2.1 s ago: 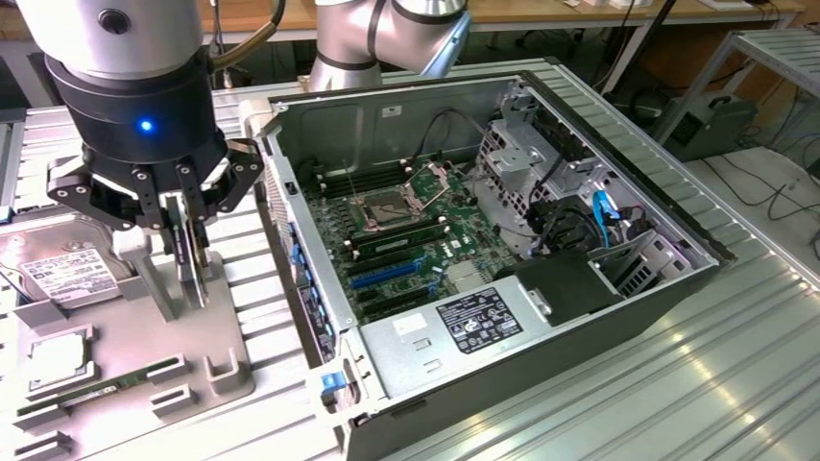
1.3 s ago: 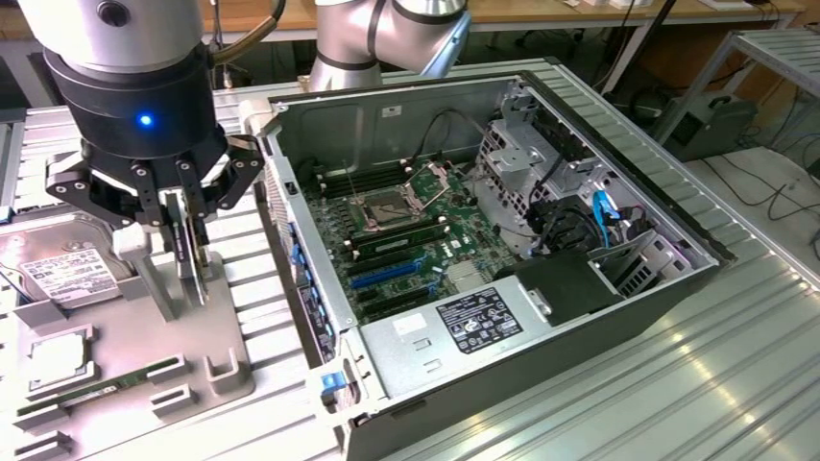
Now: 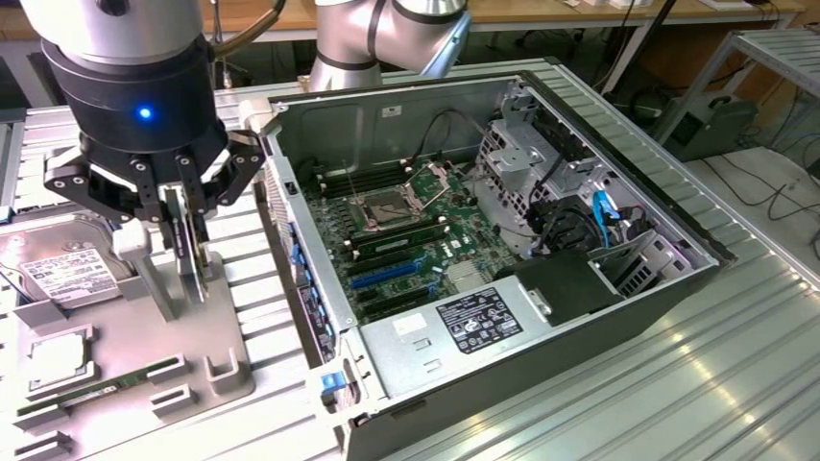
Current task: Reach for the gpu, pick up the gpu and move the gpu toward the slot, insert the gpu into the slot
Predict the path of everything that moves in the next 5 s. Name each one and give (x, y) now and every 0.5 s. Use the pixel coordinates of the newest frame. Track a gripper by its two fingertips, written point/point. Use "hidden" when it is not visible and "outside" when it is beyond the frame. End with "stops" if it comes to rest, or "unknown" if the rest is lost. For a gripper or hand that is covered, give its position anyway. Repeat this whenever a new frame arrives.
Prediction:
graphics card: (186, 241) (186, 240) (186, 239) (185, 237) (185, 235) (184, 232) (183, 228) (182, 224) (181, 220) stops
gripper: (199, 234)/(175, 239) (199, 233)/(175, 238) (200, 232)/(175, 237) (200, 231)/(175, 235) (200, 229)/(175, 234) (199, 225)/(174, 230) (197, 220)/(172, 225) (196, 217)/(170, 222) (195, 214)/(169, 219) stops

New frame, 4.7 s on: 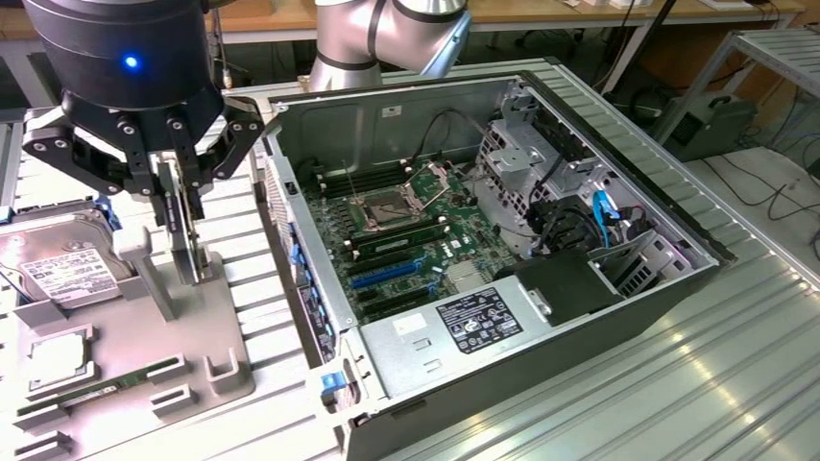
graphics card: (179, 216) (179, 215) (179, 213) (178, 209) (177, 206) (176, 202) (174, 198) (171, 191) (168, 182) (165, 173) (163, 168)
gripper: (194, 211)/(168, 216) (194, 210)/(168, 214) (193, 208)/(167, 212) (193, 205)/(167, 210) (192, 202)/(166, 207) (191, 199)/(164, 203) (190, 195)/(163, 200) (186, 184)/(158, 189) (184, 178)/(155, 182) (182, 172)/(153, 176) (181, 168)/(151, 172)

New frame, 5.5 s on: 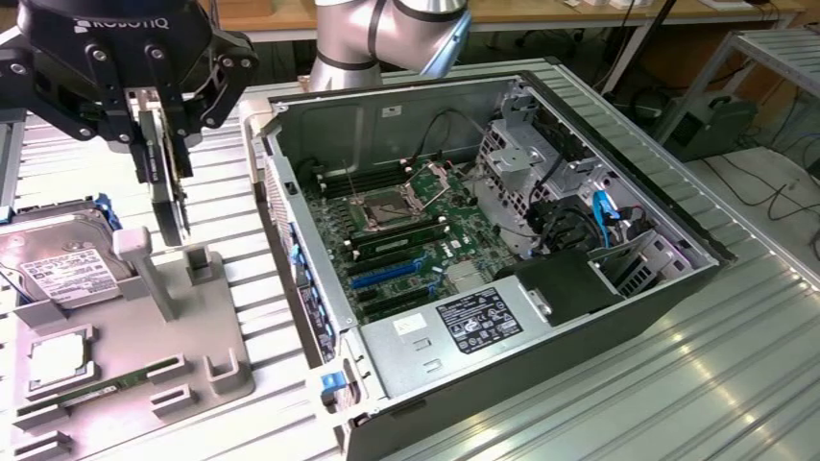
graphics card: (163, 168) (181, 165) (206, 160) (242, 155) (288, 149) (326, 143) (359, 137) (375, 134) (391, 132) (406, 128) (422, 124)
gripper: (181, 168)/(152, 172) (194, 166)/(165, 169) (225, 160)/(198, 164) (256, 155)/(230, 158) (286, 149)/(262, 152) (333, 141)/(311, 144) (361, 136)/(340, 139) (377, 133)/(357, 136) (392, 131)/(372, 133) (408, 127)/(389, 130) (422, 121)/(404, 123)

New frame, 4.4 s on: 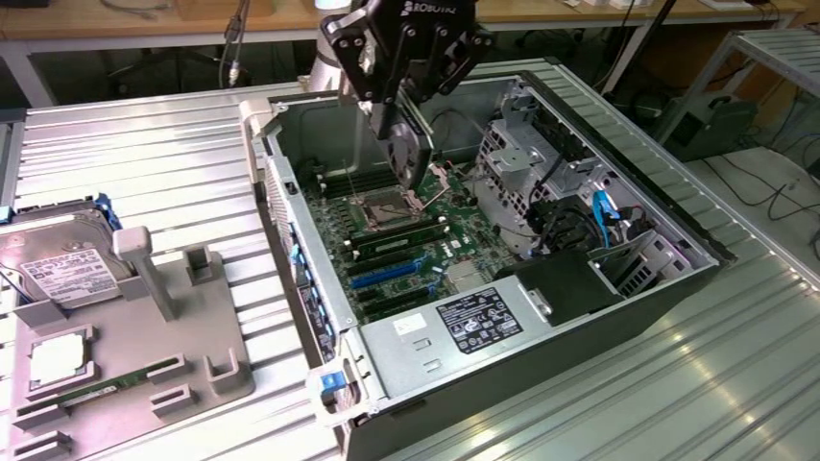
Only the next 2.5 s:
graphics card: (402, 129) (419, 125) (436, 120) (447, 118) (457, 116) (467, 113)
gripper: (405, 128)/(386, 130) (420, 122)/(401, 124) (435, 117)/(417, 119) (447, 115)/(430, 117) (454, 114)/(437, 116) (463, 111)/(447, 113)

